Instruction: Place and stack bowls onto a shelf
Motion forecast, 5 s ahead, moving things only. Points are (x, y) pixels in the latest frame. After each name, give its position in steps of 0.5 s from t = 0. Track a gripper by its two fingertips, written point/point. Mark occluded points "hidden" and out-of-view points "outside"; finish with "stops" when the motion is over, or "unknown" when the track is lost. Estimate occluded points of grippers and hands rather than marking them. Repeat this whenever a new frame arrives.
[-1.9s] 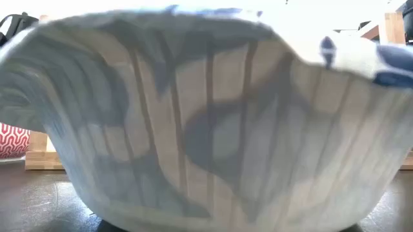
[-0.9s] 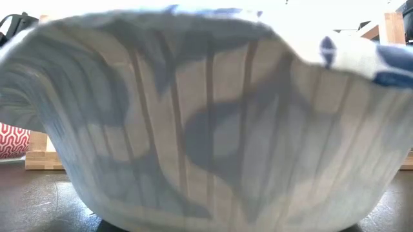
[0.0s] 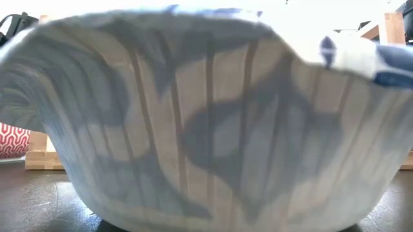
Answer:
right gripper: (342, 100)/(346, 101) (342, 100)/(346, 101) (342, 100)/(346, 101) (339, 101)/(344, 102) (337, 102)/(342, 103) (329, 110)/(338, 111) (327, 114)/(338, 115) (324, 117)/(336, 118) (313, 113)/(326, 115) (299, 117)/(311, 118) (286, 127)/(296, 128)

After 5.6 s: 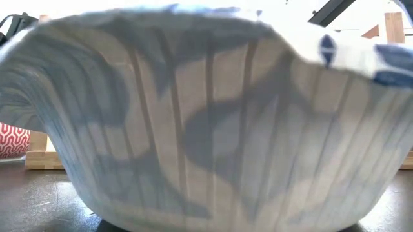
right gripper: (271, 139)/(279, 140) (271, 139)/(277, 140) (271, 139)/(275, 140) (273, 134)/(277, 136) (268, 122)/(272, 124) (260, 108)/(264, 109) (256, 96)/(260, 97) (265, 96)/(269, 97) (283, 109)/(287, 110) (290, 117)/(295, 119) (282, 106)/(291, 107)

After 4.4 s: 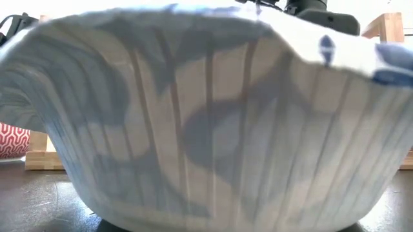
right gripper: (290, 119)/(294, 121) (289, 110)/(298, 111) (252, 90)/(261, 92) (229, 110)/(239, 111) (223, 132)/(230, 133) (235, 117)/(241, 119) (247, 102)/(252, 104) (261, 92)/(265, 93) (279, 92)/(283, 93) (292, 101)/(296, 103) (298, 113)/(303, 115)

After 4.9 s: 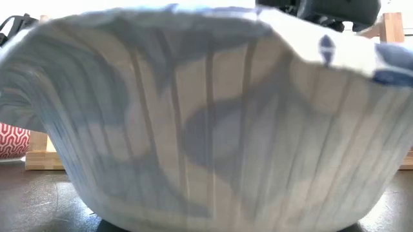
blue patterned paper bowl: (210, 119) (210, 119) (210, 119) (210, 119) (210, 119) (210, 119) (210, 119) (222, 101) (238, 79) (253, 64) (264, 79)
right gripper: (298, 113)/(302, 114) (298, 116)/(306, 117) (300, 55)/(309, 56) (291, 68)/(300, 70) (281, 82)/(291, 85) (280, 90)/(288, 93) (283, 96)/(288, 99) (280, 80)/(284, 84) (275, 60)/(278, 64) (271, 47)/(274, 50) (269, 62)/(272, 63)

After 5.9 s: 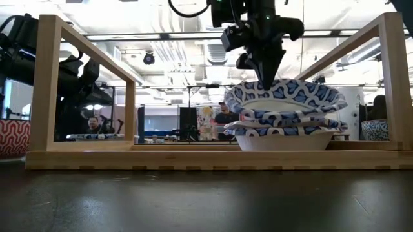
blue patterned paper bowl: (285, 107) (282, 117) (287, 127) (287, 127) (287, 127) (287, 127) (287, 127) (287, 127) (288, 127) (290, 127) (292, 127)
blue patterned paper bowl: (99, 141) (99, 141) (99, 141) (99, 141) (99, 141) (99, 141) (99, 141) (99, 140) (104, 129) (136, 101) (168, 74)
left gripper: (114, 102)/(108, 103) (114, 102)/(108, 103) (114, 102)/(108, 103) (115, 100)/(110, 101) (120, 88)/(117, 90) (104, 113)/(100, 115) (105, 124)/(96, 126) (105, 136)/(94, 138) (103, 137)/(98, 138) (128, 105)/(124, 108) (153, 73)/(151, 77)
right gripper: (266, 90)/(268, 85) (261, 92)/(265, 89) (257, 92)/(262, 90) (250, 84)/(254, 83) (233, 60)/(236, 58) (233, 60)/(236, 58) (233, 60)/(236, 58) (233, 60)/(236, 58) (233, 56)/(235, 54) (231, 39)/(233, 37) (229, 21)/(231, 19)

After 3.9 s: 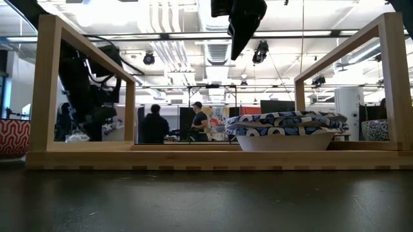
blue patterned paper bowl: (98, 135) (130, 107) (162, 79) (194, 52) (205, 44) (211, 37) (216, 29) (227, 27) (243, 42) (262, 73) (266, 87)
wooden shelf: (221, 92) (224, 92) (228, 91) (232, 91) stops
left gripper: (98, 143)/(93, 144) (123, 111)/(119, 114) (148, 79)/(145, 83) (173, 48)/(172, 53) (181, 41)/(179, 47) (186, 33)/(184, 39) (191, 24)/(189, 29) (197, 20)/(195, 25) (203, 19)/(199, 24) (196, 26)/(190, 28) (183, 18)/(181, 23)
right gripper: (233, 60)/(236, 58) (231, 42)/(234, 40) (229, 25)/(232, 23) (227, 7)/(230, 5) (227, 6)/(230, 4) outside outside outside (249, 16)/(251, 12) (264, 49)/(265, 44) (271, 67)/(272, 61)

